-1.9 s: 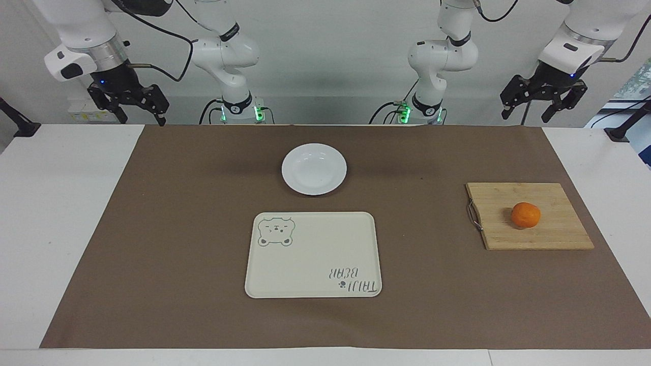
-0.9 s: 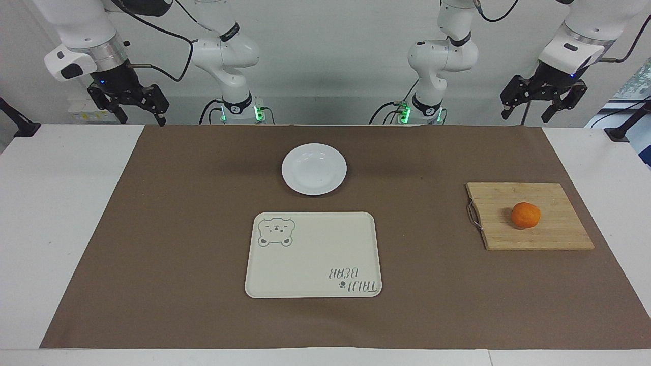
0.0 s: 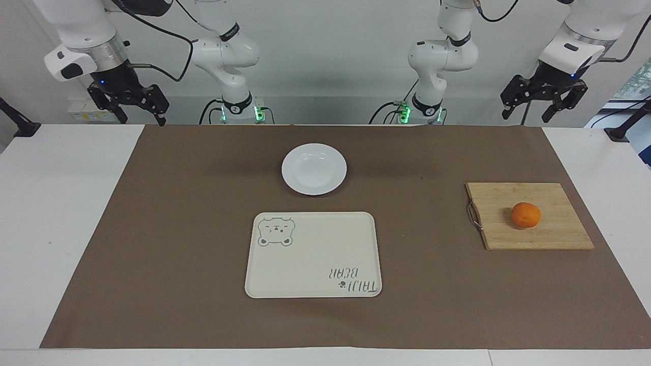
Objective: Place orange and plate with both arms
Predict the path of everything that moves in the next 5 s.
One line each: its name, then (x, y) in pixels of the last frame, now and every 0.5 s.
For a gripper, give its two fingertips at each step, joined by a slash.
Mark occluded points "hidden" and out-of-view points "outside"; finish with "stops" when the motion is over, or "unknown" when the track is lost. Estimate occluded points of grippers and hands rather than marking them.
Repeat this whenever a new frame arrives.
orange: (526, 215) (526, 215) (526, 215) (526, 215) (526, 215) (526, 215) (526, 215) (526, 215) (527, 215) (520, 214) (474, 205)
right gripper: (505, 118)/(544, 122) (505, 118)/(544, 122) (508, 119)/(548, 122) (520, 132)/(560, 136) (533, 162)/(574, 167) (531, 188)/(570, 195) (525, 199)/(560, 207) (515, 204)/(547, 213) (512, 211)/(543, 217) (507, 211)/(536, 216) (462, 202)/(490, 207)

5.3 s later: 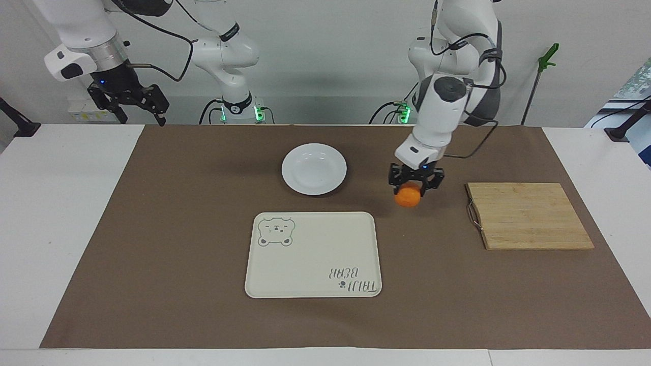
orange: (408, 195) (335, 170) (318, 174) (307, 174) stops
left gripper: (124, 123)/(163, 125) (124, 123)/(163, 125) (124, 123)/(163, 125) (124, 123)/(163, 125) (124, 123)/(163, 125) (124, 123)/(163, 125) (130, 124)/(168, 126) (170, 137)/(204, 133) (211, 155)/(236, 148) (233, 163)/(251, 151) (251, 165)/(266, 152)
right gripper: (396, 192)/(422, 195) (324, 167)/(348, 170) (306, 167)/(332, 172) (304, 167)/(332, 172) (339, 169)/(370, 175) (393, 169)/(428, 176) (456, 157)/(495, 166) (493, 138)/(535, 147) (507, 128)/(550, 136) stops

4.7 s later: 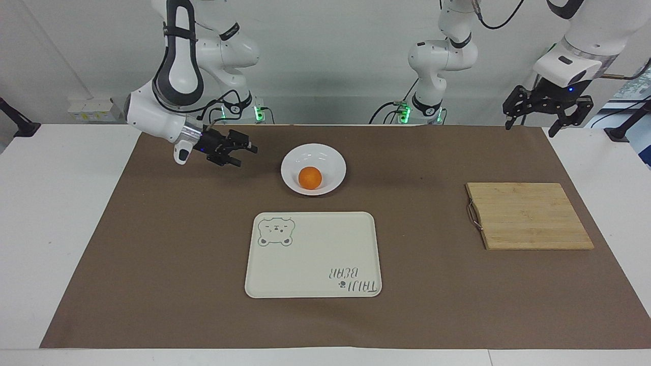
orange: (310, 178) (310, 178) (310, 178) (310, 178) (311, 178) (314, 179) (322, 170) (331, 164) (329, 163) (322, 182) (312, 224)
white plate: (314, 169) (314, 169) (314, 169) (314, 169) (314, 169) (316, 169) (318, 168) (320, 166) (317, 163) (308, 179) (306, 212)
left gripper: (240, 165)/(256, 151) (257, 166)/(272, 152) (273, 167)/(287, 154) (281, 165)/(295, 154) (288, 163)/(298, 157) (290, 163)/(297, 159) (291, 162)/(296, 160) (293, 160)/(298, 158) (290, 157)/(295, 155) (281, 168)/(285, 166) (279, 198)/(283, 196)

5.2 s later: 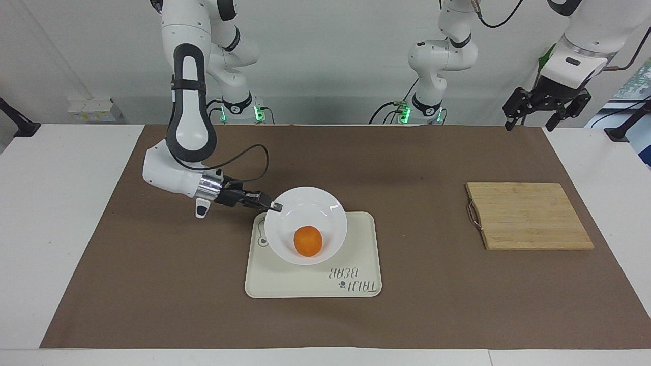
orange: (308, 241) (323, 252) (333, 251) stops
white plate: (305, 226) (308, 244) (317, 244) stops
left gripper: (278, 210)/(282, 207) (283, 227)/(287, 224) (291, 228)/(296, 225) (288, 230)/(293, 226) (247, 229)/(269, 224) (207, 213)/(240, 209) (177, 186)/(211, 185) (147, 157)/(179, 161) (125, 142)/(158, 145) (120, 122)/(157, 124) (127, 113)/(166, 116)

